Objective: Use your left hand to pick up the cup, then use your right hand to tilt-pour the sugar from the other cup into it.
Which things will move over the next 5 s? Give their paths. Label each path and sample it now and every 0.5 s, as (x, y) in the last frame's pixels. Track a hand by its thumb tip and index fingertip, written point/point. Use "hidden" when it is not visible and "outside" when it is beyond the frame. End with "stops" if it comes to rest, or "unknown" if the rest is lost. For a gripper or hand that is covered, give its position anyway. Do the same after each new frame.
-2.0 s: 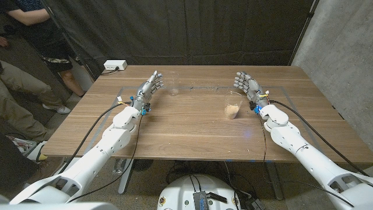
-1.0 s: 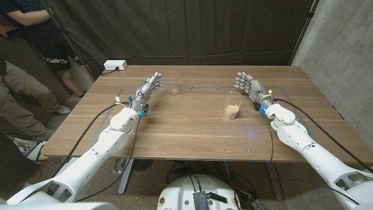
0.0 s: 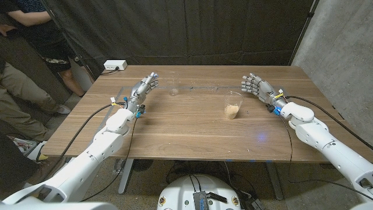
right robot hand: (251, 74)/(243, 77) (259, 78)/(253, 80) (268, 81)/(262, 83) (272, 84)/(268, 86) (273, 89)/(271, 90) (271, 98)/(274, 92) (269, 103)/(273, 94) (268, 107)/(271, 96) (264, 109)/(268, 97) (261, 110)/(264, 98) (258, 110)/(262, 98)

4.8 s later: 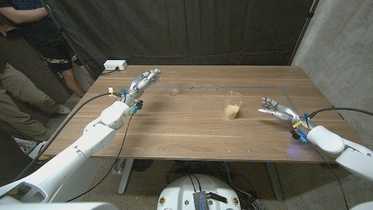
right robot hand: (259, 110)/(262, 98) (256, 110)/(261, 97) (254, 108)/(258, 96) (251, 108)/(255, 95) (248, 109)/(252, 96) (245, 110)/(250, 96) (243, 111)/(248, 96) (241, 112)/(247, 97) (238, 112)/(244, 96) (235, 111)/(241, 95) (233, 110)/(238, 95)

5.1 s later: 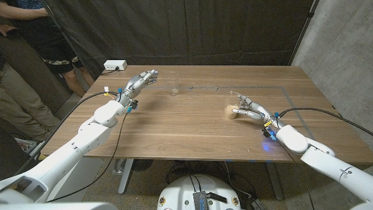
clear plastic cup with sugar: (233, 105) (233, 105) (233, 105) (231, 105) (230, 104) (231, 104) (232, 105) (233, 103) (234, 101) (237, 97) (240, 93)
right robot hand: (233, 110)/(238, 94) (230, 109)/(235, 94) (227, 107)/(231, 93) (225, 106)/(230, 93) (225, 105)/(229, 92) (226, 104)/(230, 92) (227, 104)/(231, 93) (229, 102)/(232, 92) (231, 98)/(233, 89) (234, 94)/(237, 86) (237, 89)/(240, 82)

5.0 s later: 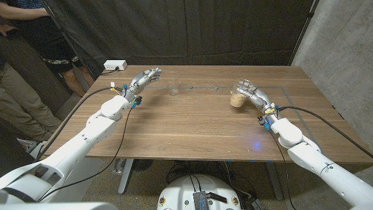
clear plastic cup with sugar: (240, 93) (243, 89) (245, 85) (247, 82) stops
left robot hand: (157, 68)/(161, 70) (159, 69)/(162, 71) (158, 70)/(161, 71) (158, 71)/(161, 72) (156, 71)/(160, 72) (156, 71)/(159, 72) (155, 72)/(156, 71) (153, 74)/(153, 70) (151, 76)/(148, 71) (145, 79)/(142, 72) (142, 80)/(137, 72)
right robot hand: (237, 89)/(240, 82) (241, 85)/(243, 78) (244, 81)/(246, 75) (246, 76)/(248, 72) (246, 74)/(248, 70) (245, 73)/(247, 70) (246, 72)/(247, 69) (246, 72)/(247, 69) (246, 73)/(247, 70) (245, 75)/(246, 72) (244, 75)/(245, 72)

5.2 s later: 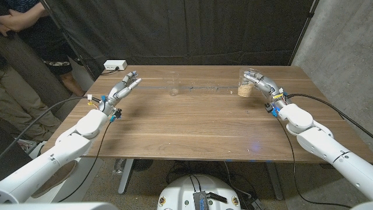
left robot hand: (140, 79)/(136, 72) (139, 79)/(133, 71) (136, 79)/(131, 71) (136, 79)/(130, 71) (138, 80)/(133, 71) (141, 80)/(136, 71) (145, 81)/(140, 71) (149, 82)/(143, 72) (152, 84)/(146, 75) (155, 87)/(149, 77) (158, 88)/(152, 78)

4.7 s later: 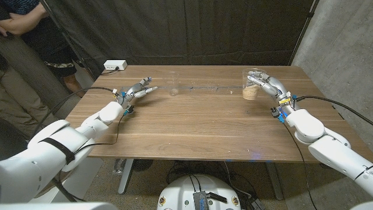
clear plastic cup with sugar: (252, 83) (253, 84) (254, 85) (255, 85) (256, 86) (257, 86) (259, 86) (261, 86) (263, 87) stops
left robot hand: (157, 88)/(150, 78) (159, 88)/(153, 78) (162, 87)/(155, 78) (166, 86)/(159, 78) (170, 86)/(162, 77) (173, 85)/(166, 77) (177, 85)/(170, 76) (181, 85)/(174, 77) (182, 86)/(176, 78) stops
right robot hand: (248, 77)/(249, 72) (248, 78)/(249, 73) (249, 78)/(250, 73) (251, 79)/(251, 74) (252, 79)/(253, 75) (254, 80)/(254, 75) (256, 79)/(256, 75) (258, 79)/(258, 75) (260, 81)/(260, 76) stops

